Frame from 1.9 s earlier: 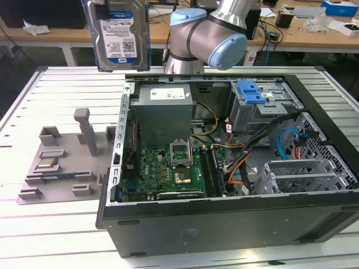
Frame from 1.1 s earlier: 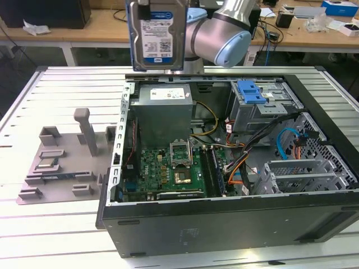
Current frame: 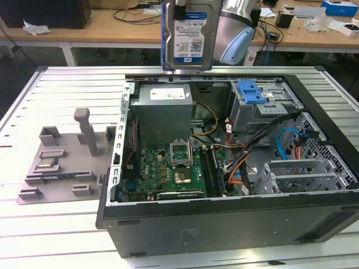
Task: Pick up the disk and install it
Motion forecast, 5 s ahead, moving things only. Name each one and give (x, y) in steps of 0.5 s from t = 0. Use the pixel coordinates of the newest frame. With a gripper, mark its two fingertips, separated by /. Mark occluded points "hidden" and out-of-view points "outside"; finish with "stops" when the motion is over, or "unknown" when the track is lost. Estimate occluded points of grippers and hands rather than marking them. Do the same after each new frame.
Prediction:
hard disk in blue caddy: (190, 30) (197, 31) (202, 33) (204, 38) (206, 43) (208, 48) (211, 55) (213, 61) (216, 68) (218, 76) (221, 83)
gripper: (181, 15)/(183, 20) (190, 15)/(192, 20) (192, 19)/(194, 25) (193, 24)/(196, 30) (195, 28)/(197, 35) (196, 34)/(199, 41) (198, 40)/(201, 48) (200, 46)/(203, 55) (202, 52)/(206, 62) (204, 59)/(208, 70) (207, 68)/(211, 79)

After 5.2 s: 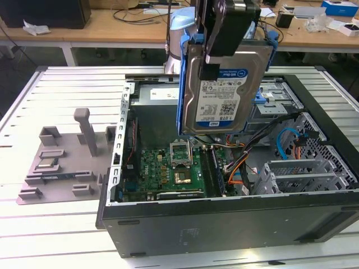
hard disk in blue caddy: (223, 86) (227, 95) (232, 105) (251, 112) (280, 114) (302, 116) (325, 118) (330, 119) (333, 119) stops
gripper: (208, 71)/(212, 83) (210, 79)/(215, 92) (214, 90)/(219, 104) (234, 94)/(240, 109) (264, 98)/(273, 113) (289, 100)/(299, 115) (318, 101)/(330, 115) (328, 101)/(340, 115) (330, 104)/(341, 118) stops

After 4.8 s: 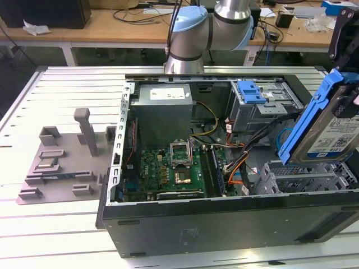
hard disk in blue caddy: (333, 120) (332, 122) (328, 127) (324, 132) (320, 137) (315, 143) (311, 147) (309, 151) (306, 155) (303, 159) (299, 167)
gripper: (329, 104)/(341, 118) (328, 106)/(340, 120) (323, 112)/(334, 126) (317, 116)/(327, 129) (314, 120)/(323, 134) (310, 126)/(318, 139) (306, 131)/(314, 145) (303, 136)/(311, 149) (299, 141)/(307, 154) (297, 145)/(304, 158) (296, 146)/(303, 159)

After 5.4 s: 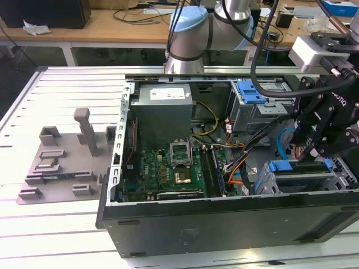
gripper: (295, 145)/(304, 161) (295, 145)/(304, 161) (299, 152)/(300, 154) (299, 153)/(299, 153) (299, 153)/(299, 153) (309, 148)/(309, 148) (316, 143)/(316, 143) (315, 131)/(315, 131) (315, 131)/(315, 131) (314, 128)/(317, 133) (312, 126)/(317, 134)

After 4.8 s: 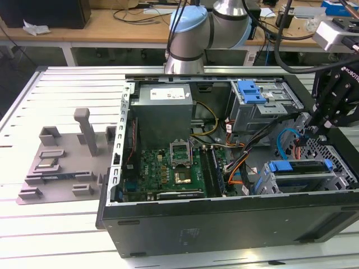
power cable with black connector: (302, 144) (302, 144) (302, 144) (302, 144) (301, 143) (300, 144) (300, 145) (302, 149) (303, 153) stops
gripper: (312, 127)/(318, 135) (309, 126)/(315, 134) (309, 129)/(314, 137) (307, 131)/(313, 138) (309, 132)/(312, 137) (309, 134)/(311, 136) (308, 136)/(310, 138) (313, 145)/(315, 147) (313, 154)/(315, 156) (313, 155)/(315, 158) (313, 157)/(315, 160)

